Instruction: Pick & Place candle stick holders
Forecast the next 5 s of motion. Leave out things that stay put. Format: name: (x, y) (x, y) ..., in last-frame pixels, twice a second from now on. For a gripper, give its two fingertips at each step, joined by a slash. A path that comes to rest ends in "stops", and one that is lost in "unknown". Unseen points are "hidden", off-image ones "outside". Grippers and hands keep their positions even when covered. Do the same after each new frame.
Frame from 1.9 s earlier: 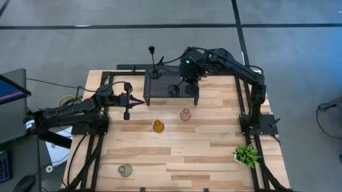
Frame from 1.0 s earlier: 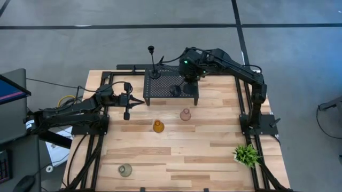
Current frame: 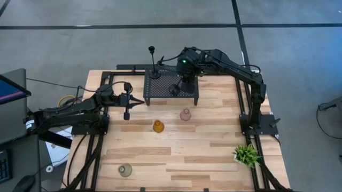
robot's left gripper: (144, 102)/(144, 102) (144, 102)/(144, 102) (144, 102)/(144, 102) (144, 102)/(144, 102) (144, 102)/(144, 102) (144, 100)/(144, 100) (155, 100)/(155, 100) (159, 97)/(159, 98) stops
robot's right gripper: (182, 79)/(183, 74) (180, 80)/(181, 73) (183, 80)/(184, 73) (202, 80)/(202, 79) (206, 93)/(206, 93) (201, 99)/(201, 99) (193, 97)/(193, 97) (182, 94)/(182, 94) (177, 90)/(177, 90) (177, 89)/(177, 89) (175, 87)/(175, 87)

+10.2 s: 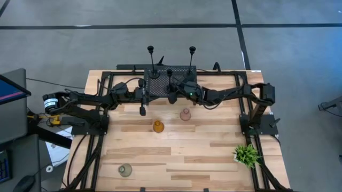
robot's left gripper: (159, 97)/(159, 97) (159, 97)/(159, 97) (159, 97)/(159, 97) (158, 98)/(158, 98) (153, 99)/(153, 99) (150, 100)/(150, 100) stops
robot's right gripper: (170, 84)/(170, 84) (177, 83)/(177, 83) (188, 97)/(188, 97) (191, 113)/(191, 113) (195, 115)/(195, 115) (197, 116)/(197, 116) (196, 116)/(197, 112) (189, 119)/(191, 112) (183, 118)/(185, 111) (180, 114)/(182, 108) (179, 115)/(181, 110)

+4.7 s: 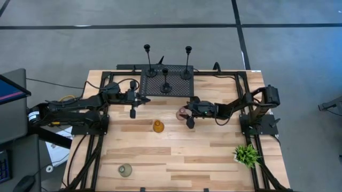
pink glass candle holder: (182, 114) (181, 117) (183, 115) (184, 102) (183, 89) (183, 86) (184, 86) (184, 86) (184, 86) (184, 86) (181, 84)
robot's right gripper: (179, 115)/(181, 108) (179, 116)/(180, 113) (180, 119)/(180, 116) (185, 101)/(187, 97) (181, 87)/(183, 84) (180, 84)/(183, 81) (184, 82)/(188, 76) (194, 96)/(195, 93) (192, 102)/(192, 102) (191, 91)/(191, 91) (186, 89)/(186, 89)

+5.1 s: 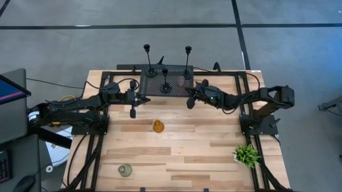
pink glass candle holder: (181, 84) (179, 83) (179, 82) (179, 82) (178, 82) (178, 81) (176, 78) (174, 76) (173, 75) stops
robot's right gripper: (185, 88)/(185, 88) (182, 89)/(182, 89) (183, 86)/(183, 86) (182, 85)/(182, 85) (181, 85)/(181, 85) (181, 88)/(181, 88) (174, 83)/(174, 83) (174, 79)/(174, 79) (175, 79)/(175, 79) (173, 76)/(173, 76) (174, 74)/(174, 74)

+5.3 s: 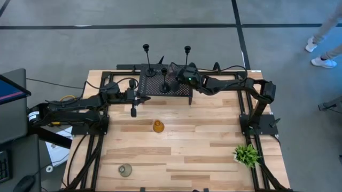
robot's right gripper: (173, 73)/(173, 73) (174, 68)/(174, 68) (174, 70)/(174, 70) (177, 65)/(177, 65) (174, 65)/(174, 65) (174, 66)/(174, 66) (174, 75)/(174, 75) (181, 94)/(181, 94) (179, 117)/(179, 117) (177, 121)/(177, 121) (172, 122)/(172, 121)

